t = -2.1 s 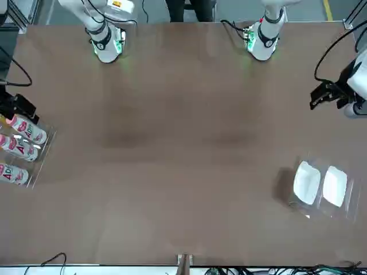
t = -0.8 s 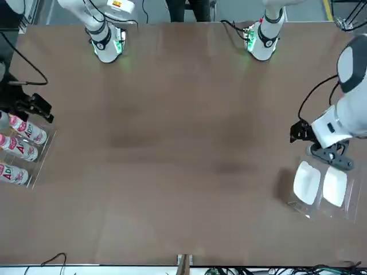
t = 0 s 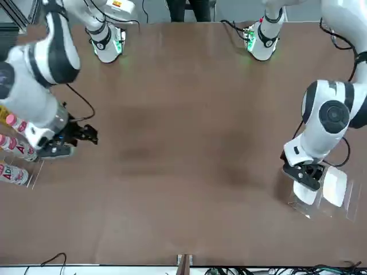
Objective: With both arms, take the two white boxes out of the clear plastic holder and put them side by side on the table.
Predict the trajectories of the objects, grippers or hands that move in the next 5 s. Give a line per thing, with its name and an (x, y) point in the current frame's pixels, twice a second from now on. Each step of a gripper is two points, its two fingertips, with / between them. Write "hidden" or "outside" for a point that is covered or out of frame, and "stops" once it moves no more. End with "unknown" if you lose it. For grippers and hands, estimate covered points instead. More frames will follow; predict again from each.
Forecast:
white rounded box: (307, 183) (307, 183) (307, 183) (301, 182) (292, 180) (283, 179) (250, 162) (212, 146) (186, 137) (180, 137) (177, 136)
left gripper: (96, 143)/(96, 133) (116, 143)/(116, 134) (136, 144)/(136, 135) (143, 144)/(144, 135) (143, 144)/(144, 136) (143, 144)/(144, 136) (142, 145)/(144, 136) (137, 148)/(138, 139) (127, 152)/(127, 143) stops
right gripper: (283, 168)/(283, 156) (289, 172)/(294, 163) (294, 175)/(305, 171) (291, 175)/(305, 173) (283, 175)/(296, 172) (275, 174)/(288, 171) (242, 155)/(254, 152) (205, 139)/(215, 135) (179, 130)/(189, 126) (174, 131)/(184, 127) (172, 134)/(188, 130)

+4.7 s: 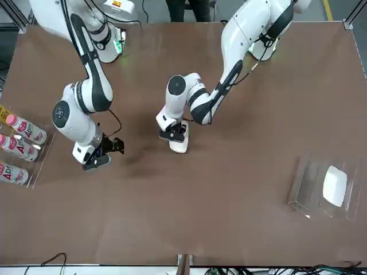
white rounded box: (179, 137) (176, 136) (176, 136) (176, 136) (176, 136) (176, 136) (177, 136) (177, 139) (168, 147) (153, 161) (138, 174)
white rounded box: (335, 186) (335, 186) (335, 186) (335, 186) (335, 186) (335, 186) (335, 186) (335, 186) (336, 186) (316, 177) (289, 167)
left gripper: (123, 153)/(123, 144) (126, 153)/(126, 143) (147, 148)/(147, 138) (166, 141)/(167, 132) (175, 138)/(177, 128) (175, 138)/(177, 127) (174, 137)/(176, 126) (171, 136)/(175, 128) (162, 143)/(166, 137) (146, 156)/(151, 150) (131, 168)/(136, 164)
right gripper: (174, 132)/(184, 128) (171, 135)/(191, 132) (219, 157)/(240, 153) (268, 172)/(273, 165) (308, 171)/(308, 164) (322, 180)/(333, 175) (328, 188)/(345, 185) (331, 188)/(345, 186) (332, 188)/(345, 185) (310, 180)/(323, 177) (283, 170)/(296, 166)

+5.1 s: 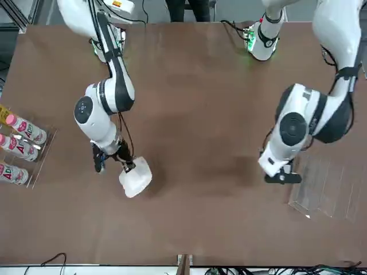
white rounded box: (135, 177) (134, 191) (135, 201) (139, 205) (141, 205) stops
white rounded box: (284, 165) (237, 148) (202, 136) (189, 134) (184, 134) stops
left gripper: (128, 171)/(134, 166) (127, 183)/(134, 180) (130, 192)/(137, 190) (134, 196)/(142, 194) (136, 197)/(143, 195) (138, 196)/(145, 195) (138, 197)/(145, 197) (140, 201)/(146, 194) (138, 206)/(144, 187) (139, 202)/(145, 184) (149, 191)/(147, 172)
right gripper: (278, 168)/(290, 164) (231, 147)/(242, 144) (196, 132)/(206, 129) (184, 130)/(194, 126) (181, 132)/(194, 128) (179, 143)/(182, 135) (213, 158)/(213, 148) (247, 155)/(247, 145) (281, 139)/(280, 128) (294, 110)/(293, 99) (296, 105)/(295, 93)

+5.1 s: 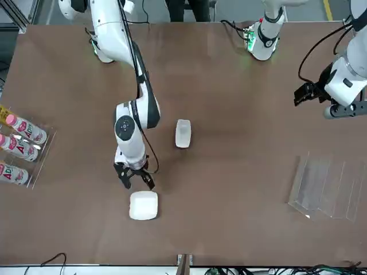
white rounded box: (183, 133) (183, 133) (183, 133) (183, 133) (183, 133) (183, 133) (183, 133) (186, 134) (183, 134) (155, 146) (133, 163)
left gripper: (151, 189)/(147, 169) (171, 162)/(174, 153) (185, 146)/(186, 137) (181, 144)/(183, 134) (183, 138)/(185, 129) (186, 135)/(188, 126) (185, 135)/(187, 125) (182, 135)/(186, 125) (178, 134)/(181, 125) (148, 143)/(153, 139) (125, 158)/(132, 157)
right gripper: (295, 105)/(295, 93) (295, 107)/(295, 95) (294, 109)/(294, 97) (296, 116)/(295, 104) (297, 117)/(296, 104) (303, 117)/(302, 104) (304, 117)/(304, 103) (304, 117)/(303, 103) (305, 116)/(304, 102) stops

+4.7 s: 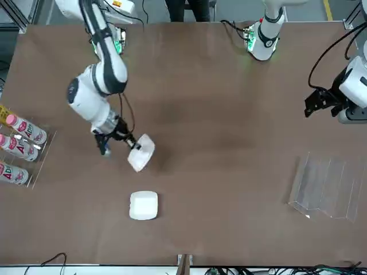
white rounded box: (141, 152) (127, 170) (113, 188) (103, 203) (108, 205) (111, 207) (113, 206) stops
left gripper: (133, 148)/(139, 146) (120, 165)/(127, 163) (107, 182)/(115, 181) (97, 195)/(107, 195) (103, 197)/(113, 198) (105, 199)/(115, 200) (108, 198)/(117, 200) (112, 199)/(119, 198) (117, 201)/(120, 195) (115, 204)/(121, 192) (110, 205)/(118, 189)
right gripper: (306, 117)/(306, 101) (308, 116)/(307, 101) (310, 115)/(309, 100) (311, 115)/(310, 100) (311, 115)/(311, 100) (311, 115)/(311, 100) (311, 115)/(311, 100) (313, 115)/(313, 100) (316, 115)/(316, 101) (316, 114)/(316, 100) (314, 114)/(314, 99)

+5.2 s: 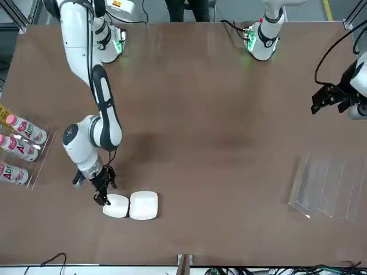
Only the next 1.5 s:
left gripper: (107, 205)/(115, 187) (100, 194)/(100, 170) (95, 174)/(95, 163) (92, 159)/(92, 150)

